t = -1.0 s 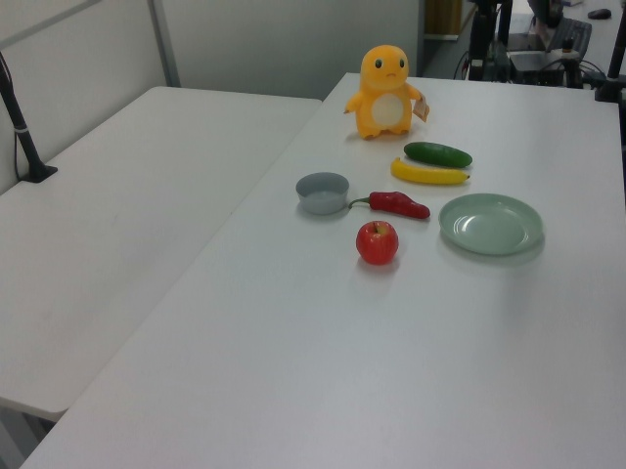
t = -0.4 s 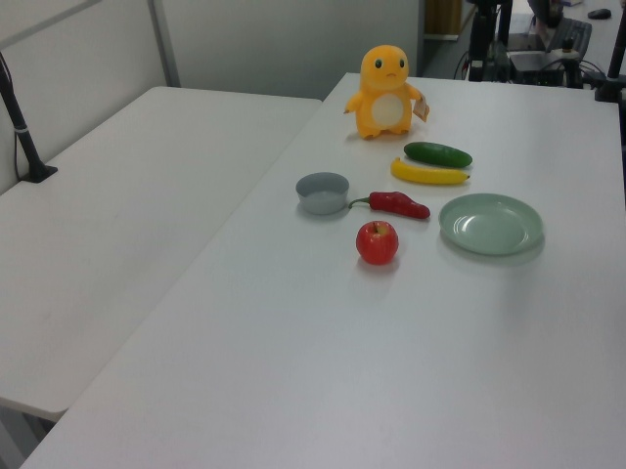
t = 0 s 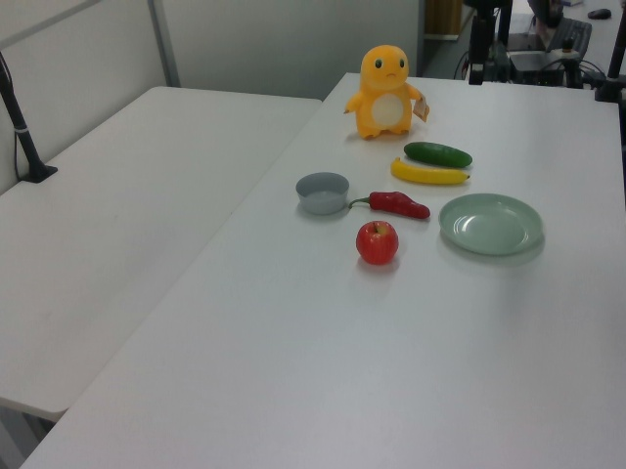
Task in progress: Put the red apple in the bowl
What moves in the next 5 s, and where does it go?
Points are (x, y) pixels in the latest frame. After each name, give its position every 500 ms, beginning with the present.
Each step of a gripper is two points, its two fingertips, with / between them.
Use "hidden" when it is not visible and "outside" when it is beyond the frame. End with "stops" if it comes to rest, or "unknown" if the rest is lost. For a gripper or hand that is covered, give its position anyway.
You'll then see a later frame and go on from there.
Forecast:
red apple: (377, 242) (377, 242) (377, 242) (377, 242) (377, 242) (377, 241) (376, 244) (370, 213) (350, 160) (328, 144) (320, 168)
gripper: (478, 68)/(474, 84) (431, 112)/(430, 131) (388, 168)/(383, 190) (377, 208)/(374, 233) (378, 221)/(377, 248) (379, 230)/(379, 255) (378, 233)/(378, 257) (374, 211)/(371, 233) (359, 145)/(352, 164) (334, 136)/(323, 153) (327, 163)/(316, 180)

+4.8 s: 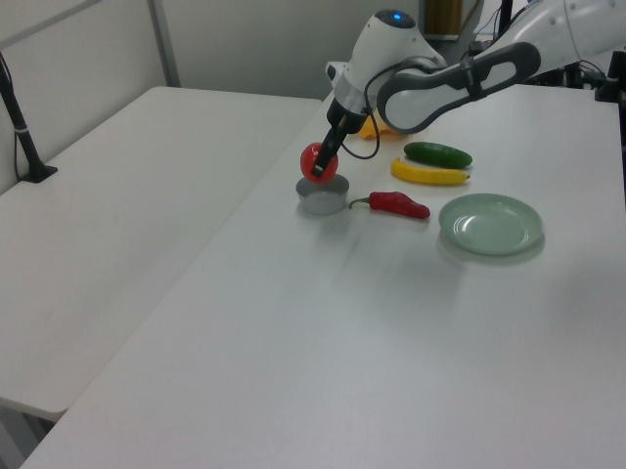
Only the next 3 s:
red apple: (319, 163) (322, 179) (322, 181) (318, 190) stops
gripper: (327, 157)/(316, 174) (329, 172)/(319, 190) (329, 174)/(318, 193) (331, 173)/(319, 194) (336, 128)/(323, 148) (425, 49)/(411, 63) (480, 58)/(470, 72)

